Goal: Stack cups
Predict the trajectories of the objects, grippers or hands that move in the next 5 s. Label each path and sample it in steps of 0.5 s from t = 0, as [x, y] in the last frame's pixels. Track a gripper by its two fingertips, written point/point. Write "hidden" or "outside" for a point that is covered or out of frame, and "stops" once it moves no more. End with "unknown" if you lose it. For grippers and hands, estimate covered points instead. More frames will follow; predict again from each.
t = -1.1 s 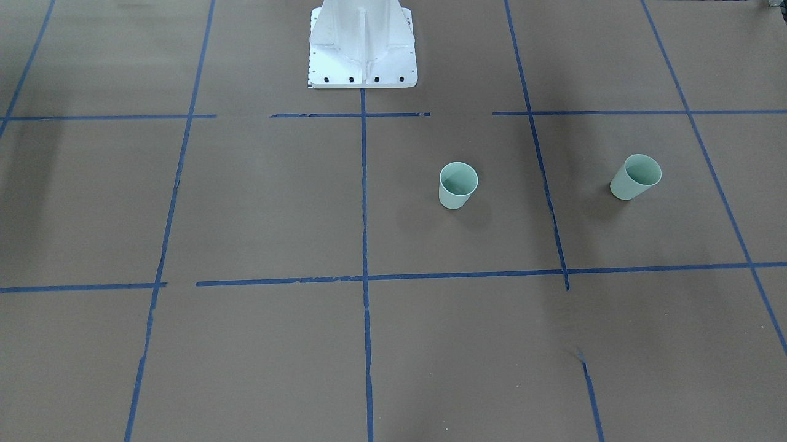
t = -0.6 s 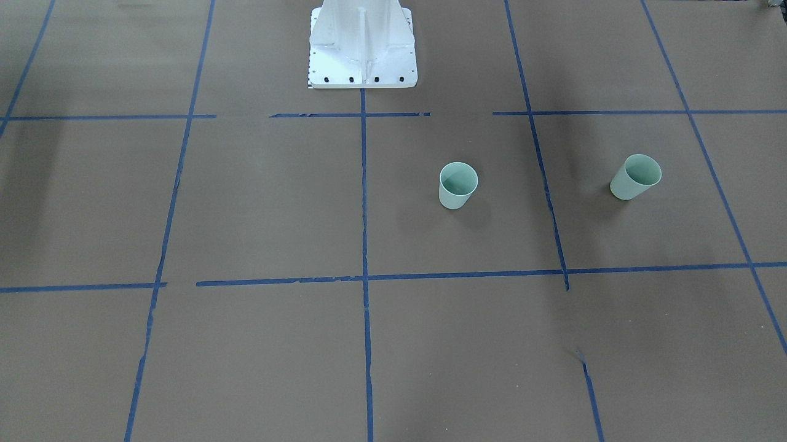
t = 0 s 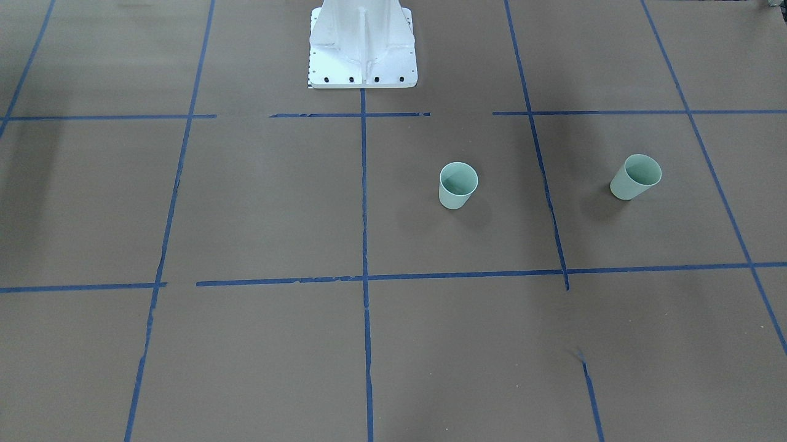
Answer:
mint green cup: [636, 177] [636, 177] [636, 177] [636, 177] [632, 175] [627, 172] [616, 171] [568, 173] [521, 175] [486, 172] [470, 172]
robot's left gripper: outside [782, 176]/[739, 176] [719, 181]/[679, 182] [692, 173]/[654, 174] [671, 171]/[650, 171] [652, 169]/[651, 169] [641, 166]/[640, 166] [617, 164]/[616, 164] [550, 165]/[549, 165] [499, 161]/[498, 161] [487, 155]/[486, 155]

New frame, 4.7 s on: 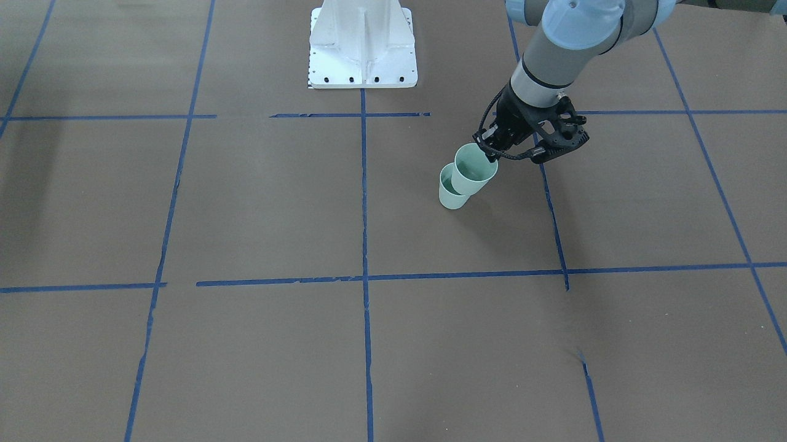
robot's left gripper: [492, 158]/[491, 158] [486, 154]/[485, 155] [494, 150]/[475, 157] [513, 144]/[472, 156] [610, 167]/[564, 171] [771, 160]/[719, 158] outside outside stops

